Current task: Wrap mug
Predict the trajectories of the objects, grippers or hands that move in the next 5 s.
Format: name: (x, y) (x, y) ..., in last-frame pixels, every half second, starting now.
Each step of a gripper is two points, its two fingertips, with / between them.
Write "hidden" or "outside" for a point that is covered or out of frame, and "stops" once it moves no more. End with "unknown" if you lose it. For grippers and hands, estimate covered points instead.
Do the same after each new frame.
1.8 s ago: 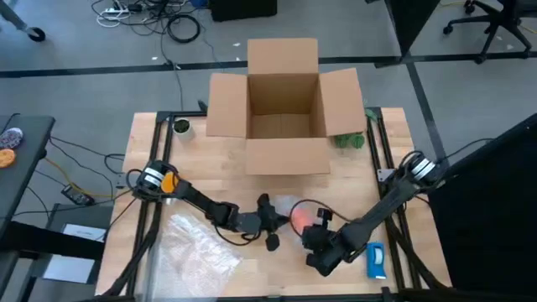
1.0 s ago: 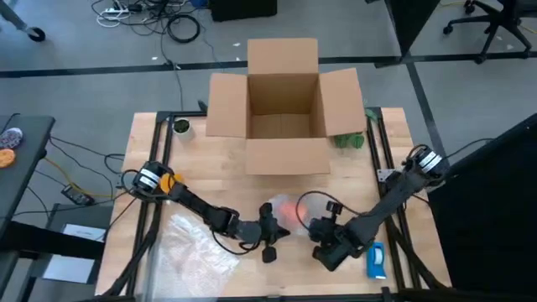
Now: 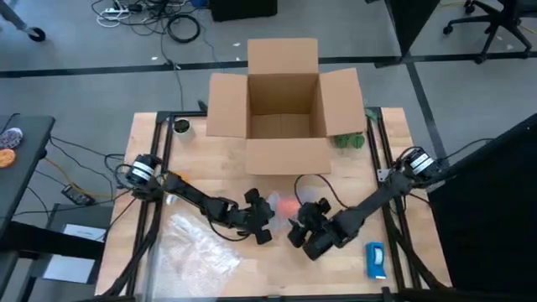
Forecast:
bubble-wrapped orange mug: (289, 211) (285, 211) (284, 223) (285, 206) (287, 121) (287, 94) (274, 97) (273, 96) (283, 116) (281, 125) (280, 127)
left gripper: (273, 211)/(274, 215) (265, 211)/(268, 217) (252, 209)/(255, 216) (245, 205)/(249, 211) (265, 208)/(267, 211) (274, 208)/(275, 211) (278, 206)/(279, 208) stops
right gripper: (303, 206)/(289, 219) (298, 208)/(288, 221) (301, 221)/(293, 234) (307, 207)/(298, 221) (303, 129)/(295, 140) (296, 103)/(290, 110) (283, 100)/(277, 108) (283, 92)/(277, 101) (278, 108)/(273, 116) (274, 109)/(269, 118) (276, 98)/(271, 111)

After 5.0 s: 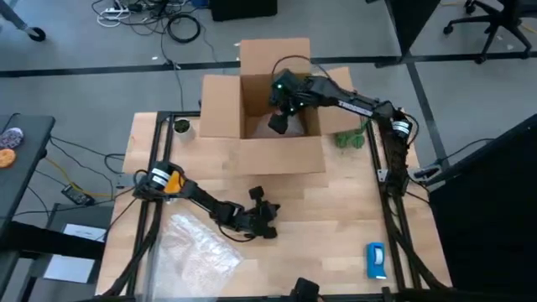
clear bubble wrap sheet: (191, 261) (191, 261) (191, 261) (191, 261) (191, 261) (192, 262) (192, 263) (192, 263) (193, 264) (194, 265) (205, 261)
left gripper: (279, 205)/(280, 207) (260, 213)/(262, 216) (234, 221)/(238, 226) (209, 229)/(213, 237) (187, 234)/(194, 245) (186, 237)/(192, 248) (185, 242)/(191, 252) (185, 240)/(191, 250) (180, 247)/(185, 255) (181, 250)/(184, 255) (189, 255)/(191, 258)
right gripper: (276, 98)/(271, 111) (283, 116)/(280, 137) (272, 180)/(271, 195) (262, 243)/(262, 254) (253, 295)/(253, 300) (247, 295)/(249, 300) (243, 295)/(246, 300) (243, 295)/(246, 300) (247, 297)/(249, 300) (244, 298)/(247, 300) (233, 282)/(235, 298)

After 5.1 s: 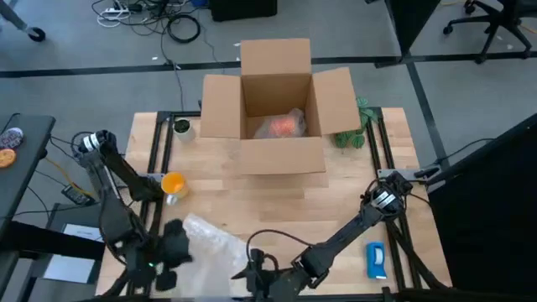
clear bubble wrap sheet: (207, 260) (210, 259) (218, 247) (225, 240) (245, 228) (250, 230) (250, 233) (244, 243) (243, 246) (253, 242) (268, 238)
left gripper: (191, 256)/(193, 259) (199, 226)/(200, 229) (213, 202)/(214, 205) (233, 197)/(234, 200) (248, 198)/(248, 206) (232, 253)/(231, 260) (214, 251)/(213, 263) (199, 255)/(198, 267) stops
right gripper: (231, 279)/(232, 298) (237, 255)/(236, 275) (249, 237)/(248, 256) (257, 227)/(258, 237) (255, 219)/(256, 221) (261, 229)/(262, 232) (269, 232)/(270, 234) (272, 230)/(273, 233) (264, 242)/(265, 246) (279, 236)/(280, 238) (300, 241)/(304, 249)

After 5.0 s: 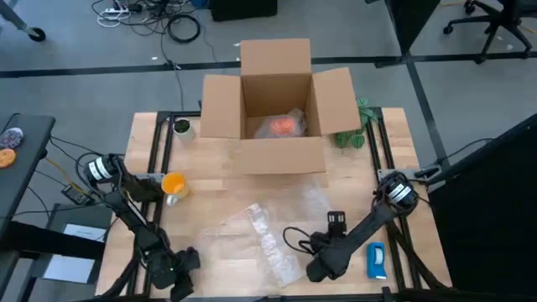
clear bubble wrap sheet: (268, 238) (269, 238) (272, 238) (269, 240) (268, 241) (268, 241) (267, 242) (264, 242) (260, 239) (250, 234) (250, 237)
left gripper: (197, 254)/(196, 266) (197, 254)/(196, 266) (200, 257)/(197, 278) (193, 235)/(189, 253) (211, 247)/(211, 256) (200, 210)/(203, 221) (207, 202)/(210, 214) (242, 249)/(239, 263) (242, 251)/(241, 259) (250, 256)/(248, 271) (245, 265)/(242, 280)
right gripper: (300, 241)/(304, 249) (276, 235)/(279, 249) (285, 227)/(288, 232) (289, 230)/(289, 232) (274, 229)/(275, 232) (270, 230)/(273, 239) (275, 241)/(277, 253) (291, 260)/(293, 267) (284, 254)/(286, 258) (274, 226)/(274, 232) (272, 216)/(271, 221)

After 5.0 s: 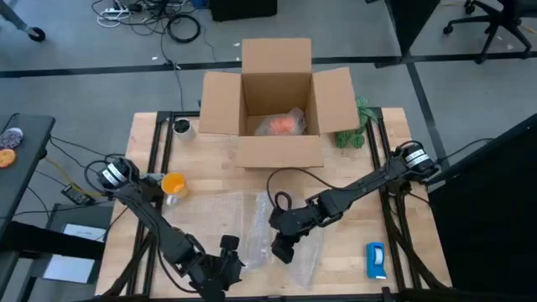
left gripper: (245, 265)/(242, 280) (239, 257)/(236, 272) (228, 241)/(228, 253) (217, 218)/(220, 227) (205, 195)/(209, 203) (199, 182)/(203, 192) (228, 201)/(232, 214) (246, 215)/(250, 227) (248, 220)/(250, 228) (245, 218)/(248, 226) (231, 213)/(235, 222)
right gripper: (272, 216)/(271, 221) (276, 218)/(274, 225) (292, 220)/(290, 234) (300, 227)/(297, 242) (308, 235)/(305, 246) (314, 240)/(313, 244) (301, 230)/(300, 235) (289, 223)/(289, 229) (287, 222)/(286, 227) (306, 227)/(306, 231) (306, 228)/(307, 231)

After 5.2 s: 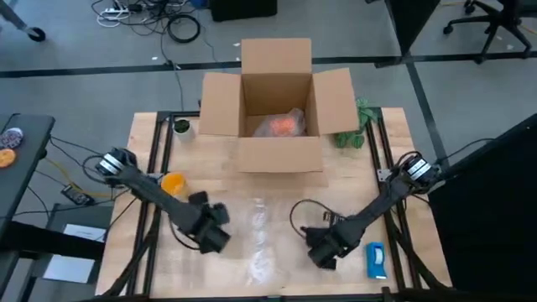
yellow mug: (175, 186) (175, 186) hidden hidden hidden hidden (224, 195) (269, 208) (282, 206) (315, 221) (312, 215)
left gripper: (222, 211)/(227, 221) (186, 180)/(192, 190) (178, 178)/(186, 185) (180, 180)/(188, 186) (186, 185)/(191, 188) (205, 193)/(209, 199) (225, 202)/(227, 209) (268, 216)/(271, 223) (284, 214)/(289, 219) (313, 232)/(317, 238) (310, 224)/(315, 230)
right gripper: (301, 227)/(302, 230) (304, 216)/(305, 219) (300, 210)/(302, 216) (292, 219)/(296, 231) (291, 232)/(292, 246) (300, 226)/(298, 239) (308, 220)/(304, 232) (312, 224)/(308, 237) (320, 229)/(315, 243) (331, 226)/(327, 241) (334, 228)/(329, 243)

